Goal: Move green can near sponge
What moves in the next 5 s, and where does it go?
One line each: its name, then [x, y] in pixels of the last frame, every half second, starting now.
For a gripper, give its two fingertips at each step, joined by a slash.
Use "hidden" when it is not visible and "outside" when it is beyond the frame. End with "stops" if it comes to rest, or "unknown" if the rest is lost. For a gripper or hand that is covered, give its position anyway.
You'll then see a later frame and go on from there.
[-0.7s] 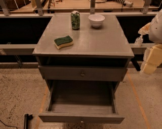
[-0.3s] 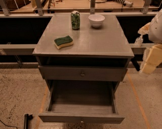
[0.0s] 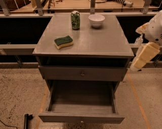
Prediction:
robot gripper with yellow fingers: [133, 69]/[133, 63] [117, 51]/[118, 46] [106, 40]/[108, 36] [99, 36]/[101, 33] [91, 33]/[93, 30] [81, 29]/[84, 25] [70, 26]/[76, 21] [69, 24]/[74, 19] [68, 22]/[73, 18] [68, 20]/[72, 17] [68, 18]/[72, 15]

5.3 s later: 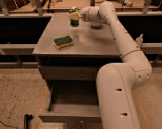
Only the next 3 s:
green soda can: [74, 17] [76, 19] [77, 21] [77, 27] [76, 30] [76, 31] [78, 32]
robot gripper with yellow fingers: [69, 17]/[72, 14] [70, 19]/[73, 16] [71, 21]/[74, 18] [70, 27]/[74, 23] [70, 30]/[73, 26] [70, 32]/[74, 28] [73, 35]/[78, 29]

